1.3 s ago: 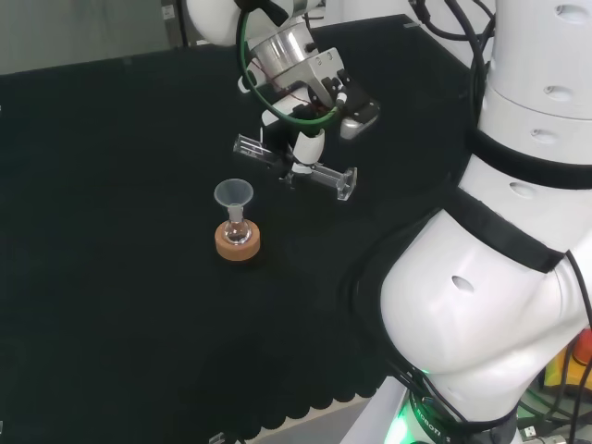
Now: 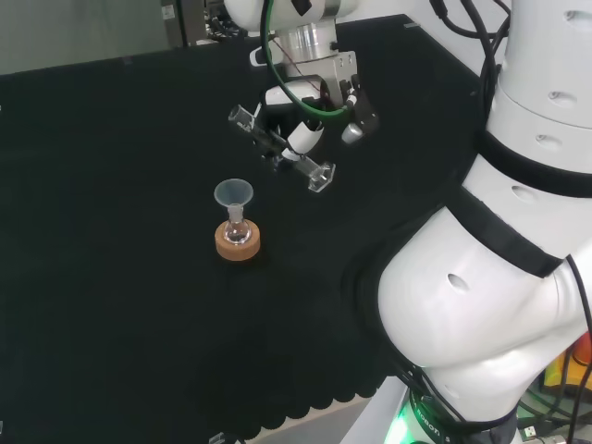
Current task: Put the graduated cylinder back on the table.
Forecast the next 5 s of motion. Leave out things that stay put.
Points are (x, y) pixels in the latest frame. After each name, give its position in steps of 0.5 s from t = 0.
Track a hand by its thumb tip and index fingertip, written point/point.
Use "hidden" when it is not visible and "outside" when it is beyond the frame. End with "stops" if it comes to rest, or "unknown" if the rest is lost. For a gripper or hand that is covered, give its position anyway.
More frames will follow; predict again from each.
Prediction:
clear glass graduated cylinder: (281, 148) (272, 144) (263, 141) (253, 137) (243, 141) (236, 144) (247, 143) (255, 144) (259, 146) (263, 148) (264, 149)
robot hand: (280, 159)/(260, 147) (269, 157)/(251, 142) (259, 155)/(241, 137) (248, 153)/(232, 132) (237, 157)/(222, 136) (230, 160)/(217, 139) (240, 158)/(229, 138) (246, 157)/(239, 138) (249, 160)/(243, 140) (253, 162)/(247, 143) (254, 163)/(248, 145)

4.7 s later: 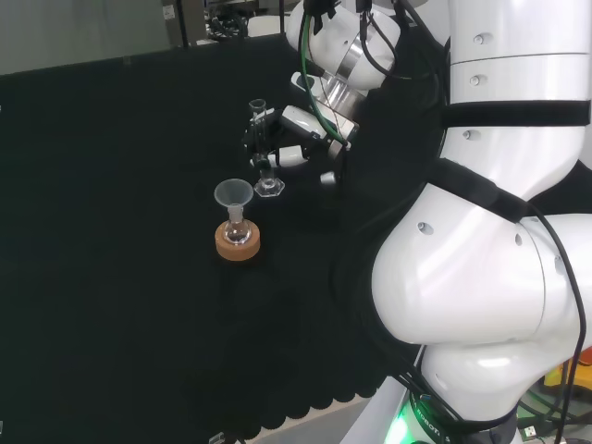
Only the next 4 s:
robot hand: (253, 162)/(248, 144) (254, 164)/(249, 146) (255, 164)/(248, 147) (255, 159)/(246, 144) (255, 155)/(245, 139) (256, 155)/(243, 128) (266, 140)/(255, 105) (279, 123)/(270, 80) (291, 105)/(286, 55)

